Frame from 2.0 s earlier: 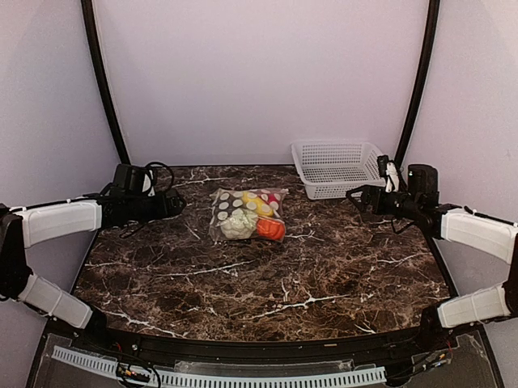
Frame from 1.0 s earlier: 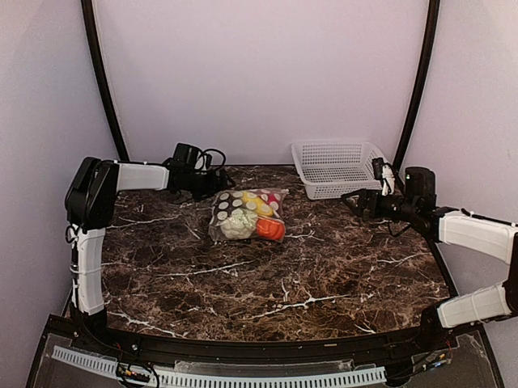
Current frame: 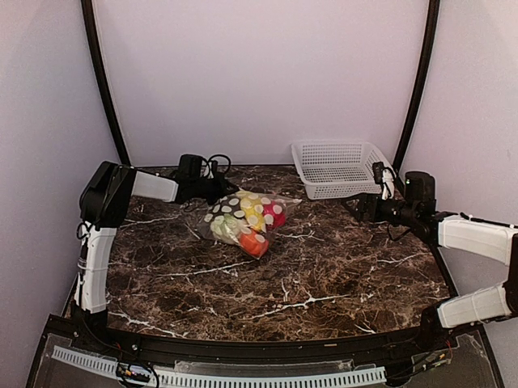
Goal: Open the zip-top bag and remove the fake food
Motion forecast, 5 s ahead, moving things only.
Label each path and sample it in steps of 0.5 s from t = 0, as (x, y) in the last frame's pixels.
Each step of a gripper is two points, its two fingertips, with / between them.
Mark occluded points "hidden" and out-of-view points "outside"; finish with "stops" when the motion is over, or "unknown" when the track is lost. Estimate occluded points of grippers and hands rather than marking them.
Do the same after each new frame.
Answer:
polka-dot zip-top bag: (245, 220) (242, 218) (241, 218) (237, 221) (237, 221) (241, 222) (252, 227) (250, 235) (251, 240) (253, 242) (263, 244)
yellow oval fake fruit: (253, 200) (253, 195) (253, 196) (248, 201) (248, 201) (248, 202) (250, 206) (249, 213) (252, 215) (253, 218) (247, 226)
purple fake grapes: (225, 208) (219, 209) (217, 210) (213, 216) (213, 216) (217, 218) (229, 225) (227, 231) (228, 236) (229, 239) (238, 251)
red fake fruit: (274, 214) (270, 221) (268, 229) (263, 233) (263, 233) (265, 233) (272, 236) (267, 244) (265, 247) (267, 247) (278, 242)
pale green fake cabbage: (227, 229) (220, 236) (217, 240) (215, 245) (215, 245) (218, 246) (230, 250) (229, 253) (231, 255) (234, 257) (249, 267)
orange fake pumpkin: (253, 242) (245, 258) (241, 261) (242, 263) (242, 263) (248, 264) (265, 269) (260, 276) (256, 278) (260, 278) (289, 274)
yellow fake corn: (254, 218) (245, 227) (243, 234) (240, 238) (240, 238) (242, 240) (248, 247) (242, 252) (241, 256) (245, 257) (263, 261)
robot's left gripper: (238, 190)/(238, 189) (239, 176)/(239, 176) (235, 170)/(235, 170) (230, 176)/(230, 176) (229, 175)/(229, 175) (228, 174)/(229, 174) (208, 148)/(222, 164) (255, 173)/(259, 206) (270, 197)/(265, 227) (276, 211)/(274, 221) (264, 203)/(264, 205)
robot's right gripper: (342, 201)/(361, 201) (337, 193)/(354, 192) (319, 200)/(330, 196) (300, 229)/(305, 223) (297, 228)/(299, 226) (298, 226)/(299, 225) (297, 211)/(298, 210) (287, 229)/(287, 227) (287, 233)/(288, 231) (288, 233)/(288, 231) (295, 218)/(304, 191)

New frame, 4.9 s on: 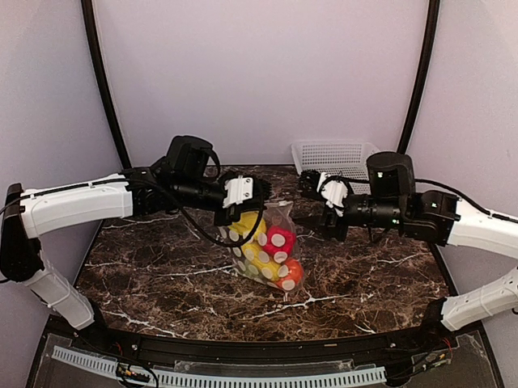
polka-dot zip-top bag: (262, 243) (265, 246) (268, 247) (269, 249) (270, 250) (274, 252) (275, 254) (276, 255) (276, 255) (279, 256) (283, 256)
yellow oval fake fruit: (247, 226) (248, 231) (250, 237) (250, 240) (251, 241) (255, 243) (257, 246) (257, 247) (257, 247) (260, 249) (264, 249)
purple fake grapes: (238, 251) (239, 256) (241, 260) (241, 262) (242, 263) (245, 264) (246, 265) (246, 266) (246, 266) (249, 267) (252, 268)
red fake fruit: (278, 242) (283, 243) (289, 243) (291, 245) (291, 246) (295, 250) (295, 252) (295, 253) (295, 253) (298, 255) (302, 255)
pale green fake cabbage: (248, 266) (254, 272) (262, 275) (265, 276) (266, 277) (269, 279) (271, 280) (271, 280) (272, 280) (274, 281) (278, 283)
orange fake pumpkin: (288, 274) (296, 274) (305, 270) (308, 271) (310, 272) (313, 274) (315, 276) (316, 276) (316, 276) (319, 277) (323, 276)
yellow fake corn: (262, 260) (267, 264) (275, 266) (277, 268) (278, 270) (282, 272) (282, 274) (282, 275) (283, 275) (285, 276) (289, 276)
robot's left gripper: (266, 207)/(266, 208) (265, 209)/(265, 210) (271, 215)/(271, 216) (274, 203)/(276, 226) (287, 203)/(288, 222) (288, 211)/(288, 216) (283, 209)/(285, 229) (300, 208)/(300, 228) (300, 218)/(300, 222) (290, 218)/(290, 223) (284, 218)/(285, 222)
robot's right gripper: (294, 220)/(302, 195) (291, 227)/(300, 202) (289, 217)/(290, 214) (289, 220)/(289, 220) (290, 222)/(290, 221) (296, 225)/(296, 224) (300, 227)/(301, 226) (296, 227)/(297, 227) (297, 226)/(297, 226) (301, 227)/(302, 226) (302, 226)/(302, 226)

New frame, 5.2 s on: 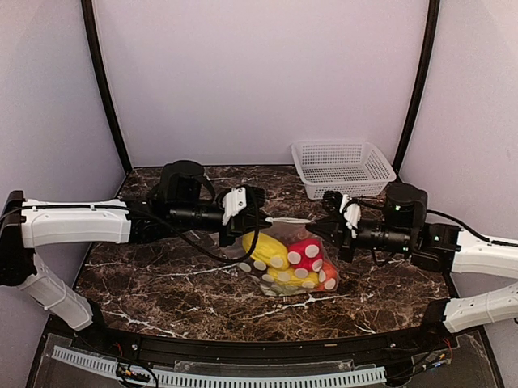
polka-dot zip-top bag: (285, 256) (293, 253) (300, 247) (303, 246) (301, 252) (300, 254) (301, 254) (290, 247) (252, 226) (233, 225) (236, 239)
yellow oval fake fruit: (265, 250) (277, 244) (289, 238) (290, 239) (282, 246) (281, 249) (283, 249) (275, 244) (250, 231) (243, 233) (251, 249)
purple fake grapes: (254, 269) (264, 266) (275, 262) (281, 263) (279, 269) (278, 271) (278, 270) (268, 258) (239, 225) (224, 229) (228, 248)
red fake fruit: (305, 255) (317, 247) (329, 240) (331, 238) (326, 241) (325, 242) (325, 243) (311, 235) (267, 210) (244, 210) (251, 224)
pale green fake cabbage: (281, 283) (290, 281) (298, 276) (306, 276) (310, 280) (309, 280) (310, 281) (312, 281) hidden hidden hidden
orange fake pumpkin: (325, 276) (333, 269) (342, 262) (348, 259) (349, 261) (349, 261) (350, 262) (351, 264) hidden hidden hidden
yellow fake corn: (292, 276) (303, 272) (315, 264) (321, 262) (320, 265) (320, 266) (320, 267) (308, 259) (270, 234) (251, 229) hidden
robot's left gripper: (269, 219)/(269, 223) (248, 224)/(249, 228) (237, 226)/(238, 229) (233, 227)/(235, 234) (252, 203)/(257, 223) (265, 217)/(267, 229) (270, 225)/(271, 232) (272, 230)/(272, 231) (241, 203)/(241, 203) (212, 200)/(212, 201) (239, 221)/(239, 221)
robot's right gripper: (308, 225)/(308, 225) (327, 217)/(327, 216) (341, 207)/(341, 206) (342, 206)/(343, 206) (318, 213)/(318, 212) (317, 214)/(318, 214) (318, 215)/(318, 214) (318, 215)/(318, 214) (274, 190)/(275, 190) (234, 194)/(235, 194) (270, 208)/(277, 197)

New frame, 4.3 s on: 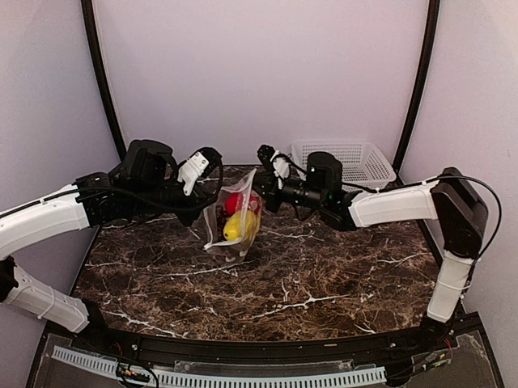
polka-dot zip-top bag: (232, 219) (235, 232) (237, 246) (238, 251) (236, 255) stops
yellow oval fake fruit: (240, 226) (247, 242) (255, 258) (259, 264) (258, 267) (262, 265) stops
purple fake grapes: (222, 221) (226, 240) (230, 258) (230, 266) (226, 269) stops
red fake fruit: (241, 204) (248, 218) (254, 232) (257, 238) (257, 243) (254, 241) (253, 240) (251, 237) (251, 235) (254, 237) (250, 232)
robot's left gripper: (217, 198)/(217, 199) (226, 207)/(227, 208) (249, 220)/(249, 220) (256, 221)/(257, 221) (257, 226)/(257, 226) (257, 232)/(257, 232) stops
robot's right gripper: (244, 182)/(244, 181) (247, 205)/(251, 199) (282, 219)/(290, 205) (267, 257)/(273, 244) (250, 279)/(264, 249) (256, 282)/(276, 254) (265, 267)/(284, 245) (253, 283)/(272, 260) (257, 279)/(272, 263) (260, 266)/(276, 249) (250, 276)/(268, 258)

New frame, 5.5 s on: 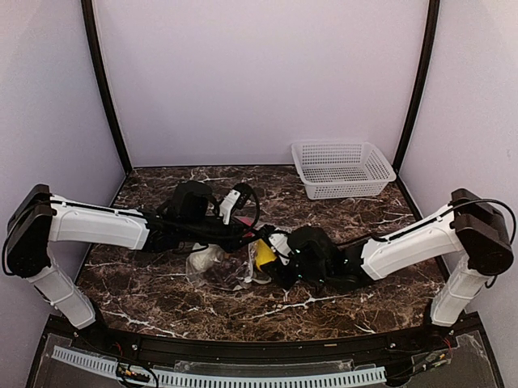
yellow oval fake fruit: (265, 255) (275, 269) (301, 236) (324, 167) (319, 147) (312, 163) (313, 173) stops
red fake fruit: (245, 227) (254, 242) (255, 245) (255, 246) (255, 246) (255, 246) (255, 246) (255, 246) (255, 244) (254, 242) (248, 241)
robot's right gripper: (262, 267)/(275, 255) (277, 281)/(287, 268) (309, 246)/(318, 235) (329, 164)/(341, 160) (320, 150)/(329, 147) (313, 168)/(322, 166) (312, 165)/(327, 161) (309, 176)/(324, 168) (288, 245)/(300, 236) (260, 257)/(274, 254) (243, 255)/(258, 255)

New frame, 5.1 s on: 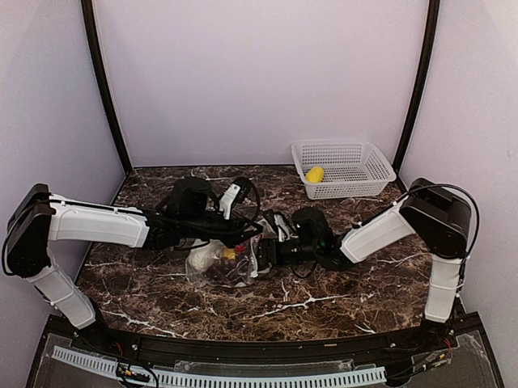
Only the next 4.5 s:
polka-dot zip-top bag: (234, 255) (235, 255) (235, 254) (237, 257) (247, 258) (248, 259) (248, 259) (248, 256) (247, 254) (246, 252)
purple fake grapes: (232, 267) (240, 264) (255, 253) (266, 241) (273, 237) (276, 241) (286, 224) (300, 181) (334, 164) (338, 154)
red fake fruit: (247, 241) (253, 241) (255, 242) (259, 246) (268, 248) (269, 253) (269, 253) (269, 248) stops
pale green fake cabbage: (204, 256) (204, 257) (205, 259) (210, 260) (222, 266) stops
yellow fake corn: (228, 253) (233, 251) (235, 250) (238, 254) (248, 259) stops
robot's left gripper: (261, 229)/(262, 229) (259, 229)/(259, 229) (258, 227)/(258, 227) (256, 229)/(257, 230) (258, 231)/(259, 231) (260, 239)/(260, 239) (257, 241)/(257, 241) (248, 234)/(248, 234) (248, 231)/(248, 231) (246, 229)/(247, 229)
robot's right gripper: (244, 255)/(256, 256) (254, 252)/(258, 252) (258, 244)/(261, 244) (262, 232)/(264, 231) (272, 219)/(274, 218) (272, 214)/(275, 213) (273, 206)/(274, 205) (306, 139)/(308, 139) (340, 132)/(342, 132) (337, 129)/(339, 129)

